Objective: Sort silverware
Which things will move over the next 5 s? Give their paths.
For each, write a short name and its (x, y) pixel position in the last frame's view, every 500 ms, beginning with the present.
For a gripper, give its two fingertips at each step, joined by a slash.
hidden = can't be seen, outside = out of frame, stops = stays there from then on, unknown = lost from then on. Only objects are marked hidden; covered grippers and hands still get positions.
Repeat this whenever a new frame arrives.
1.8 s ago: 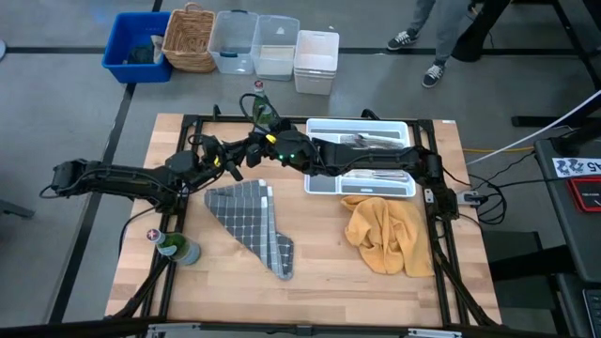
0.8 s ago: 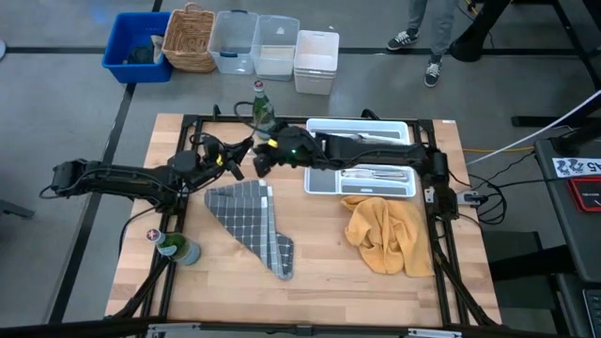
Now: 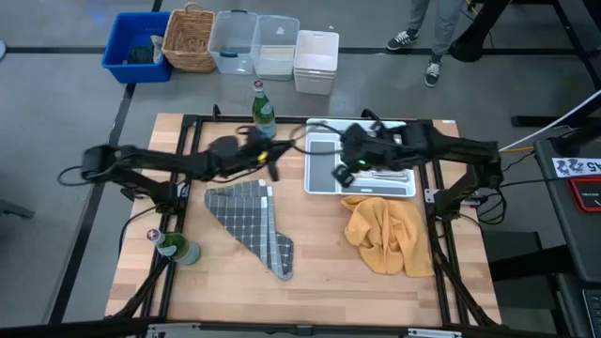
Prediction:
metal spoon: (300, 140) (341, 139) (371, 140) (366, 150) (362, 156) stops
robot's left gripper: (291, 143)/(291, 143) (341, 138)/(341, 138) (362, 141)/(362, 141) (357, 150)/(357, 150) (351, 147)/(351, 148) (349, 151)/(349, 151) (349, 152)/(349, 152) (349, 152)/(349, 152) (349, 150)/(351, 155) (350, 146)/(353, 152) (349, 139)/(351, 145)
robot's right gripper: (339, 155)/(344, 150) (384, 156)/(388, 151) (386, 180)/(389, 176) (377, 205)/(377, 201) (373, 215)/(373, 211) (374, 225)/(372, 221) (372, 208)/(370, 204) (375, 210)/(373, 206) (374, 212)/(372, 208) (374, 212)/(372, 207) (387, 206)/(384, 201)

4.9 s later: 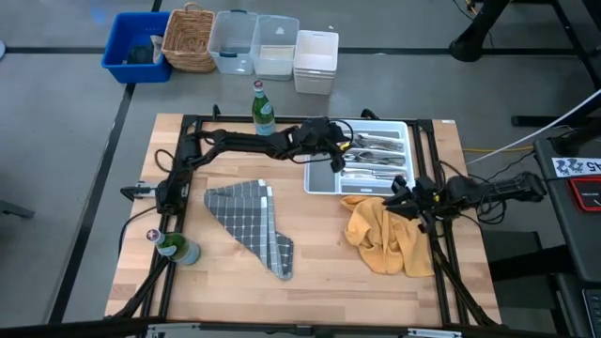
robot's left gripper: (351, 140)/(353, 146) (327, 134)/(329, 140) (278, 143)/(280, 149) (234, 155)/(235, 161) (225, 157)/(226, 163) (236, 169)/(237, 175) (239, 174)/(239, 180) stops
robot's right gripper: (385, 209)/(382, 204) (382, 199)/(381, 194) (378, 192)/(378, 187) (378, 186)/(380, 181) stops

